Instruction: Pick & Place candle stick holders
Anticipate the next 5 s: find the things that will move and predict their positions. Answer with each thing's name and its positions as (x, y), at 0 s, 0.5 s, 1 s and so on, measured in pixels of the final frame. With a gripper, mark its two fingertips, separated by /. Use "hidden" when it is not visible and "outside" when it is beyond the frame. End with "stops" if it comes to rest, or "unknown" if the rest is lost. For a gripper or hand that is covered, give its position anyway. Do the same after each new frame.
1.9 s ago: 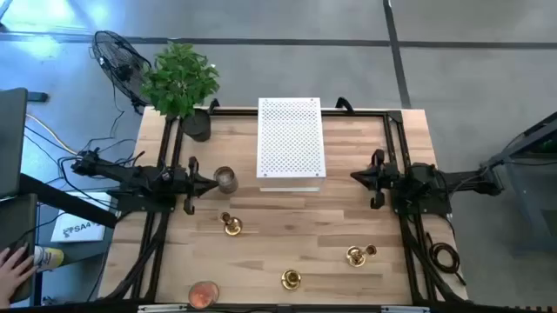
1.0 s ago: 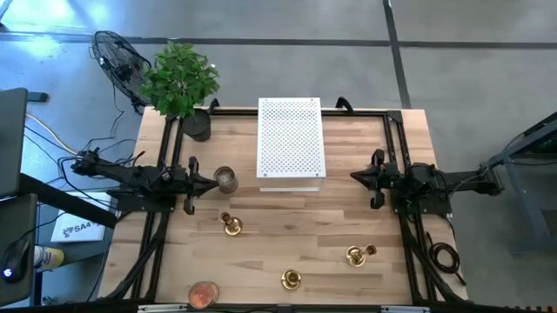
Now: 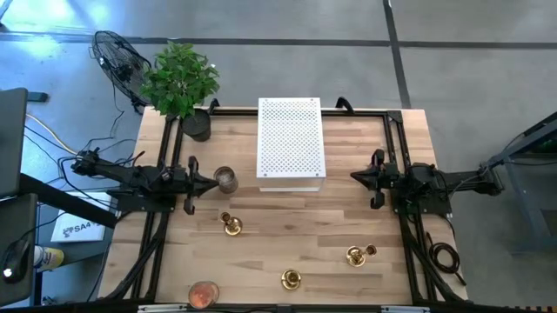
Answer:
robot's left gripper: (219, 184)/(219, 184) (219, 183)/(219, 183) (219, 183)/(219, 183) (219, 189)/(219, 189) (217, 172)/(218, 180) (209, 153)/(215, 164) (207, 149)/(213, 160) (213, 159)/(217, 171) (211, 155)/(216, 167) (210, 154)/(216, 167) (213, 159)/(216, 171)
robot's right gripper: (350, 175)/(350, 174) (350, 174)/(350, 173) (350, 173)/(350, 173) (351, 182)/(351, 182) (350, 179)/(350, 171) (350, 177)/(352, 164) (351, 176)/(352, 162) (362, 163)/(364, 147) (360, 141)/(369, 128) (374, 159)/(384, 147) (379, 157)/(391, 150)

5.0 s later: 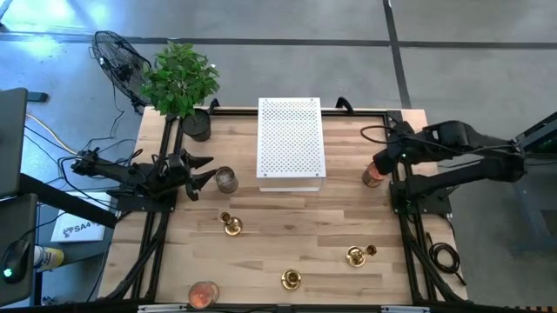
robot's right gripper: (379, 157)/(391, 150) (375, 156)/(388, 150) (365, 172)/(377, 166) (361, 178)/(372, 172) (360, 176)/(371, 169) (361, 175)/(372, 168) (361, 176)/(372, 170) (361, 178)/(372, 171) (359, 179)/(370, 172) (364, 177)/(368, 174) (368, 174)/(368, 174)

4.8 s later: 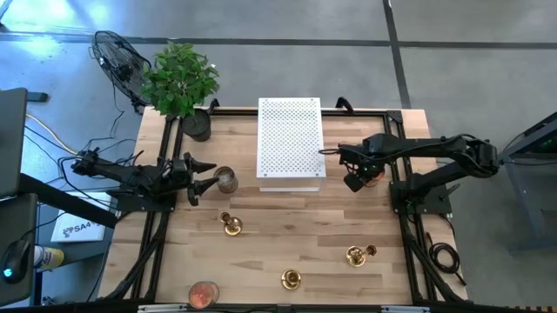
glass holder with orange candle: (372, 173) hidden hidden hidden hidden (316, 91) (311, 101) (308, 107) stops
robot's right gripper: (367, 175)/(367, 175) (374, 176)/(374, 176) (365, 163)/(365, 163) (350, 127)/(350, 127) (320, 98)/(320, 98) (308, 97)/(308, 97) (306, 105)/(306, 105) (305, 108)/(305, 108) (303, 110)/(303, 110) (301, 109)/(301, 109) (298, 107)/(298, 107)

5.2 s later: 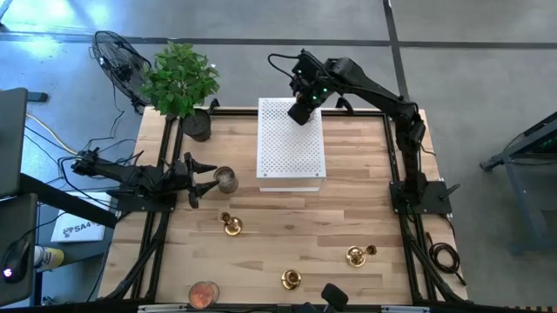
robot's left gripper: (217, 168)/(219, 182) (218, 171)/(219, 184) (218, 171)/(219, 185) (218, 171)/(219, 185) (216, 176)/(214, 189) (211, 200)/(203, 213) (213, 204)/(207, 216) (218, 203)/(213, 216) (223, 209)/(218, 222) (227, 214)/(222, 226) (231, 213)/(227, 226)
robot's right gripper: (300, 108)/(300, 108) (299, 109)/(301, 107) (297, 110)/(302, 104) (301, 115)/(305, 108) (303, 161)/(305, 152) (308, 185)/(310, 175) (308, 196)/(310, 186) (299, 192)/(301, 183) (297, 196)/(299, 187) stops

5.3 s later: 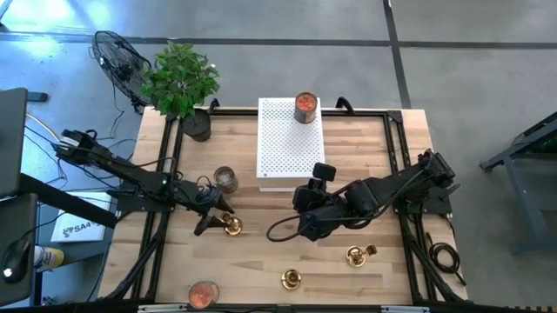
brass candlestick holder: (231, 223) (231, 222) (231, 220) (232, 219) (234, 214) (238, 186) (248, 139) (258, 107) (263, 104) (268, 100) (269, 102)
robot's left gripper: (234, 214)/(230, 227) (235, 211)/(232, 224) (234, 216)/(233, 220) (234, 216)/(234, 216) (238, 213)/(238, 214) (242, 186)/(242, 187) (243, 128)/(243, 129) (264, 88)/(265, 88) (270, 85)/(270, 85) (270, 94)/(270, 95) (270, 96)/(271, 96)
robot's right gripper: (297, 198)/(300, 188) (297, 199)/(300, 190) (297, 200)/(300, 190) (298, 202)/(300, 192) (300, 209)/(303, 199) (306, 209)/(309, 200) (305, 207)/(309, 197) (305, 207)/(309, 198) (306, 206)/(310, 196) (309, 204)/(313, 194) (309, 203)/(313, 194)

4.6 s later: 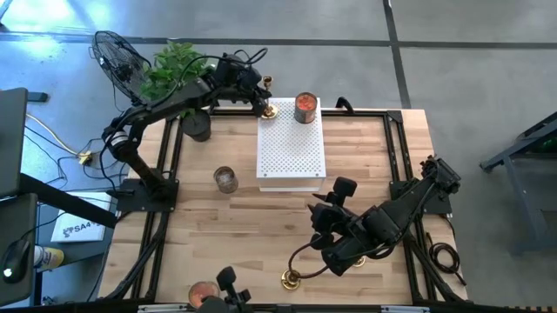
robot's left gripper: (269, 94)/(270, 94) (270, 96)/(271, 97) (272, 99)/(273, 100) (274, 102)/(275, 104) (273, 101)/(273, 103) (272, 100)/(274, 104) (269, 99)/(275, 108) (258, 106)/(264, 115) (226, 145)/(230, 157) (225, 158)/(222, 173) (231, 161)/(228, 175)

